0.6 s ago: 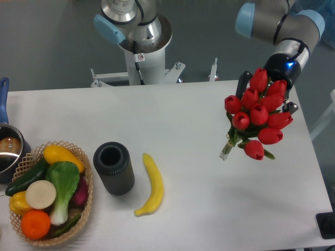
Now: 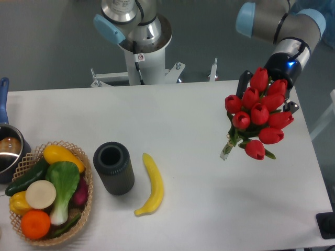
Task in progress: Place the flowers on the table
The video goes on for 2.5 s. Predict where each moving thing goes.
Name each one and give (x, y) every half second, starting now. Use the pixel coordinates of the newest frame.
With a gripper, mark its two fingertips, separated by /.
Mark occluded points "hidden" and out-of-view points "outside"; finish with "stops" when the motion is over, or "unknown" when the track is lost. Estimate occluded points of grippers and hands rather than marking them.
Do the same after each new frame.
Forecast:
red tulip bouquet: (256, 115) (246, 124) (225, 147) (196, 183) (174, 202) (175, 202)
gripper: (259, 131)/(240, 118) (255, 134)/(236, 122) (240, 147)/(221, 138) (223, 164)/(206, 156) (221, 166)/(205, 159) (237, 170)/(206, 156)

